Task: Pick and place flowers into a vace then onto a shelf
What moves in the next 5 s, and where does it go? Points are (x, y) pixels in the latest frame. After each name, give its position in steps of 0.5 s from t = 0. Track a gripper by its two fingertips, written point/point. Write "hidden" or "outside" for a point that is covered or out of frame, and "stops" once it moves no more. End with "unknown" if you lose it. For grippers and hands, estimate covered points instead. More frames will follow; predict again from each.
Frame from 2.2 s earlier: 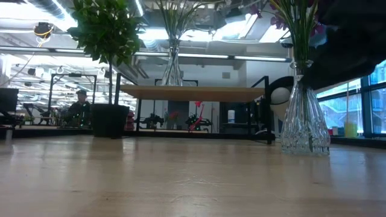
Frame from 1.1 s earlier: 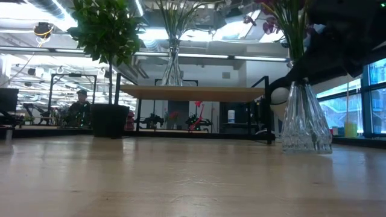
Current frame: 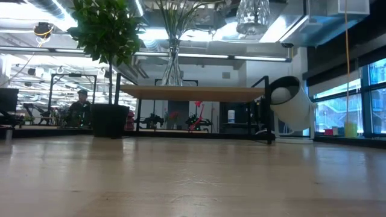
glass vase with purple flowers: (253, 12) (237, 23) (224, 41) (225, 48) stops
robot's right gripper: outside (233, 10)/(237, 12) (217, 38)/(221, 40) (218, 51)/(222, 53) (217, 51)/(220, 54) (214, 53)/(218, 55) (214, 53)/(218, 55) (213, 53)/(218, 57) (215, 55)/(223, 57) (214, 55)/(221, 59) (215, 56)/(225, 61)

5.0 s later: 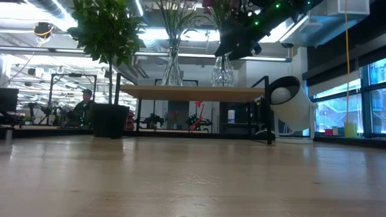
robot's left gripper: outside outside outside outside outside (101, 6)/outside (92, 27)/(91, 18) (92, 31)/(91, 24) (103, 42)/(102, 39) (105, 53)/(105, 51) (105, 54)/(105, 54)
robot's right gripper: (215, 56)/(225, 61) (218, 54)/(229, 60) (237, 38)/(245, 52) (257, 13)/(258, 33) (267, 11)/(266, 31) (271, 29)/(273, 52) (270, 21)/(270, 42) (277, 19)/(276, 20) (281, 20)/(281, 20) (294, 36)/(294, 36) (299, 46)/(299, 46)

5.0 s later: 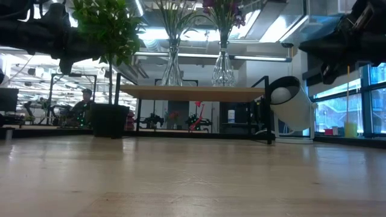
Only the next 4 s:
robot's left gripper: (105, 54)/(105, 54) (105, 55)/(105, 55) (107, 66)/(107, 66) stops
robot's right gripper: (299, 46)/(299, 46) (299, 52)/(299, 52) (299, 56)/(299, 56) stops

